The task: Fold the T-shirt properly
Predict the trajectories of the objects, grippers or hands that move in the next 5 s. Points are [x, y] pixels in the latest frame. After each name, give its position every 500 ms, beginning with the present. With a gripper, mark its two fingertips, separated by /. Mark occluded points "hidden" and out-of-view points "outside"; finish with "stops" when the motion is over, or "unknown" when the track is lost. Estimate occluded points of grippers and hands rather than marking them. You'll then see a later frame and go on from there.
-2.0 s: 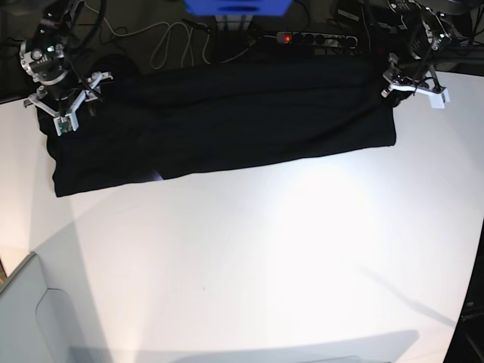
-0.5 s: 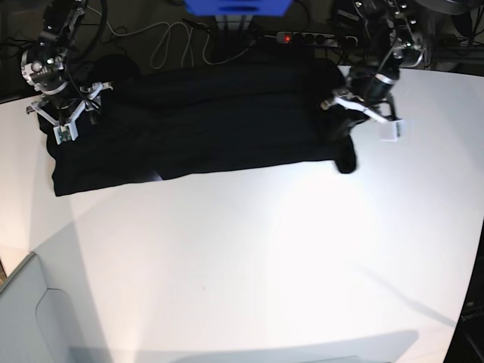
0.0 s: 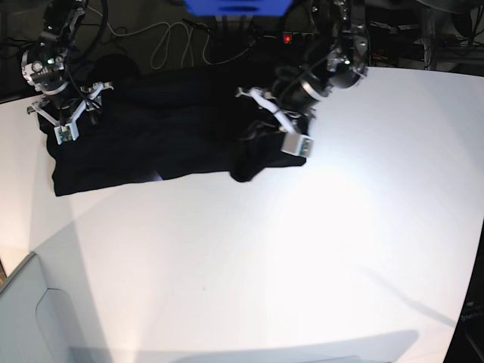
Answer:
black T-shirt with sun print: [178, 123] [171, 124] [166, 124] stops
robot's left gripper: [250, 139]/[248, 138] [223, 145]/[221, 145] [197, 147]/[195, 146] [198, 153]/[196, 152] [196, 164]/[178, 156] [256, 149]/[239, 144] [175, 125]/[160, 113] [278, 194]/[259, 188] [423, 156]/[409, 164] [422, 150]/[408, 158] [421, 149]/[407, 157]
robot's right gripper: [88, 127]/[64, 131] [87, 127]/[63, 131] [87, 127]/[64, 131] [85, 127]/[61, 131] [85, 127]/[61, 131] [83, 134]/[59, 138] [80, 140]/[56, 144] [43, 151]/[14, 149] [49, 154]/[23, 152] [55, 150]/[31, 147] [55, 152]/[53, 152]

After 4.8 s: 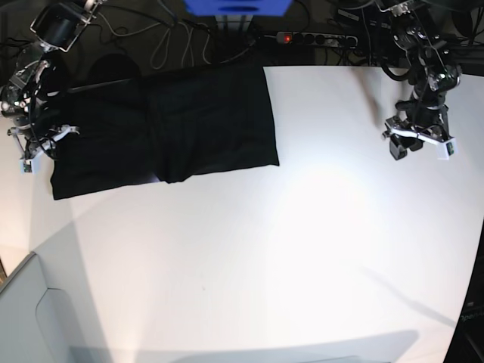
black T-shirt with sun print: [163, 126] [166, 123] [171, 123] [193, 124] [216, 119] [225, 119] [229, 118] [232, 118] [236, 118] [241, 116] [244, 116]
robot's left gripper: [421, 149]/[407, 157] [416, 144]/[402, 152] [414, 143]/[400, 151] [359, 146]/[344, 150] [316, 151]/[301, 153] [316, 151]/[301, 154] [361, 145]/[345, 150] [430, 128]/[417, 138] [440, 127]/[428, 138] [441, 130]/[429, 140] [465, 126]/[453, 138]
robot's right gripper: [52, 151]/[50, 151] [59, 150]/[57, 150] [67, 160]/[65, 160] [155, 157]/[152, 158] [228, 139]/[226, 141] [267, 128]/[265, 130] [280, 119]/[279, 121] [285, 120]/[276, 136] [230, 147]/[210, 168] [255, 110]/[254, 111] [258, 122]/[258, 123]

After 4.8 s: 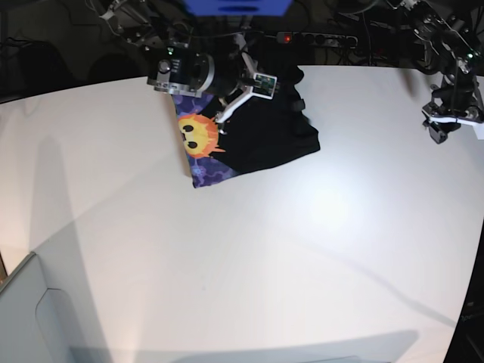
black T-shirt with sun print: [244, 116] [244, 116] [244, 116] [244, 116] [242, 116] [239, 118] [222, 126] [210, 132] [223, 136] [236, 140] [231, 151]
robot's left gripper: [457, 127]/[446, 138] [457, 120]/[446, 131] [428, 168]/[415, 177] [397, 190]/[381, 197] [426, 162]/[413, 171] [428, 162]/[415, 171] [429, 161]/[415, 170] [423, 153]/[409, 162] [425, 134]/[412, 144] [442, 116]/[430, 127] [439, 98]/[427, 108]
robot's right gripper: [275, 97]/[274, 98] [210, 144]/[207, 148] [193, 109]/[171, 131] [201, 127]/[176, 147] [198, 149]/[172, 159] [182, 156]/[180, 157] [171, 169]/[169, 170] [151, 167]/[125, 177] [145, 131]/[117, 140] [175, 142]/[149, 151] [151, 190]/[120, 195]

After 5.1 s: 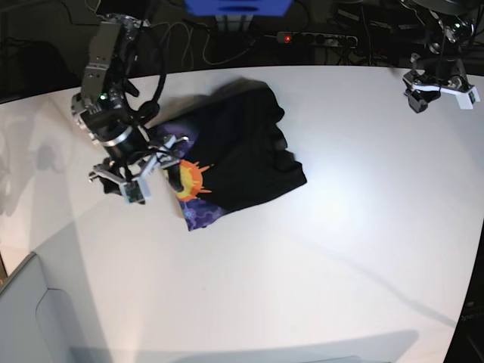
black T-shirt with sun print: [229, 154] [229, 160] [194, 178] [173, 165] [180, 163] [213, 155] [225, 154] [251, 161] [256, 162] [261, 163] [261, 163]
robot's left gripper: [438, 97]/[427, 107] [432, 83]/[421, 93] [430, 81]/[419, 91] [417, 95]/[406, 105] [416, 92]/[405, 103] [417, 100]/[406, 110] [360, 115]/[347, 123] [366, 124]/[353, 132] [435, 108]/[425, 119] [443, 94]/[433, 105] [441, 52]/[441, 52]
robot's right gripper: [165, 196]/[133, 204] [195, 226]/[188, 228] [139, 223]/[134, 223] [96, 212]/[74, 212] [78, 214]/[58, 214] [132, 162]/[111, 167] [172, 128]/[152, 136] [236, 112]/[216, 125] [168, 147]/[146, 156] [194, 127]/[173, 137] [127, 71]/[126, 72]

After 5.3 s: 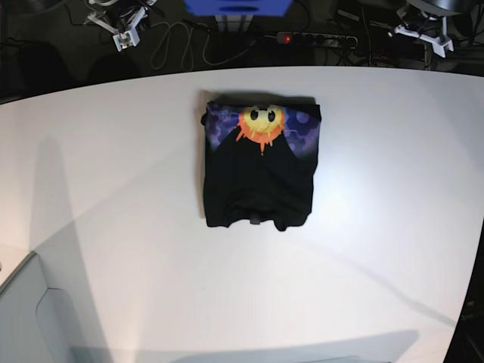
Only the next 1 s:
robot's left gripper: [412, 28]/[412, 28] [350, 29]/[350, 29] [324, 29]/[324, 29]
robot's right gripper: [136, 32]/[135, 32] [180, 17]/[179, 17] [137, 23]/[137, 22]

